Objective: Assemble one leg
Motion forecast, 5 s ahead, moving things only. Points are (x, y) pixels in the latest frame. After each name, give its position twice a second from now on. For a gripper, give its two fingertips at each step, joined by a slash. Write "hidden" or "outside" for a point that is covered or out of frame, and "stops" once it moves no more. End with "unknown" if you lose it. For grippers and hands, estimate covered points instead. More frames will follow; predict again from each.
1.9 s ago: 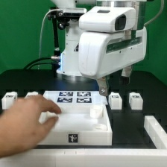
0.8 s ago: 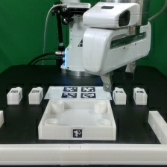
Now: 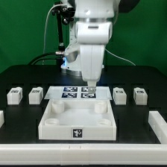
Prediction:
white square tabletop: (78, 120) (78, 120) (78, 120) (80, 121) (80, 121) (95, 125) (117, 129) (121, 130) stops
robot gripper: (92, 93)/(92, 82) (83, 111)/(84, 98) (83, 111)/(84, 100) (82, 108)/(83, 105) (82, 108)/(83, 105) (97, 111)/(97, 108) (117, 116)/(116, 112) (121, 118)/(119, 113) (120, 120)/(118, 110) (121, 119)/(120, 105) (126, 105)/(136, 92)

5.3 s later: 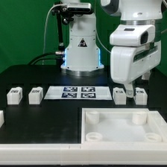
white table leg with tags: (140, 96) (140, 96) (140, 96) (140, 96) (140, 96) (140, 96) (141, 96) (142, 96) (143, 94) (143, 82) (143, 71)
robot gripper: (130, 97)/(146, 83) (126, 94)/(158, 88) (128, 93)/(161, 89) (131, 91)/(164, 90) (129, 93)/(161, 92) (127, 95)/(157, 95) (128, 96)/(154, 96) (132, 96)/(151, 96) (136, 93)/(148, 92) (136, 78)/(150, 77) (137, 64)/(152, 62)

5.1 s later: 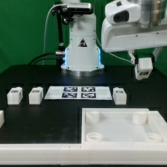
white table leg with tags: (143, 69) (145, 56) (147, 65) (150, 72) (153, 88) (155, 105) (154, 115) (154, 119) (155, 121) (156, 122) (156, 122)
robot gripper: (137, 61)/(152, 59) (136, 43)/(155, 39) (137, 50)/(156, 47) (139, 56)/(159, 53) (143, 73)/(163, 69) (145, 89)/(165, 86) (143, 99)/(163, 96) (144, 103)/(164, 100) (144, 105)/(164, 102) (137, 107)/(166, 102) (134, 107)/(166, 102)

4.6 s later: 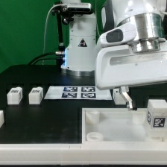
robot gripper: (135, 107)/(166, 102) (134, 106)/(166, 101) (135, 101)/(166, 96) (135, 105)/(166, 99) (139, 111)/(166, 105) (142, 111)/(166, 108) (143, 106)/(165, 108) (148, 104)/(161, 111) (147, 106)/(161, 112) (140, 110)/(164, 113) (134, 113)/(166, 113)

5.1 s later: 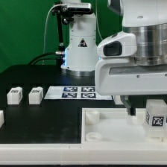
robot gripper: (133, 114)/(166, 114) (142, 113)/(166, 115) (150, 112)/(162, 119) (147, 110)/(165, 122) (143, 110)/(166, 121) (142, 113)/(166, 117) (147, 115)/(166, 115) (147, 114)/(163, 120) (146, 112)/(163, 121) (144, 112)/(166, 121) (144, 111)/(166, 120)

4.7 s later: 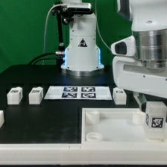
robot gripper: (144, 111)/(166, 121) (144, 112)/(166, 120) (145, 112)/(166, 118) (146, 113)/(166, 117) (149, 113)/(162, 121) (142, 112)/(166, 121) (138, 116)/(166, 116) (139, 118)/(165, 112) (143, 117)/(163, 115) (146, 114)/(163, 119) (154, 114)/(160, 122)

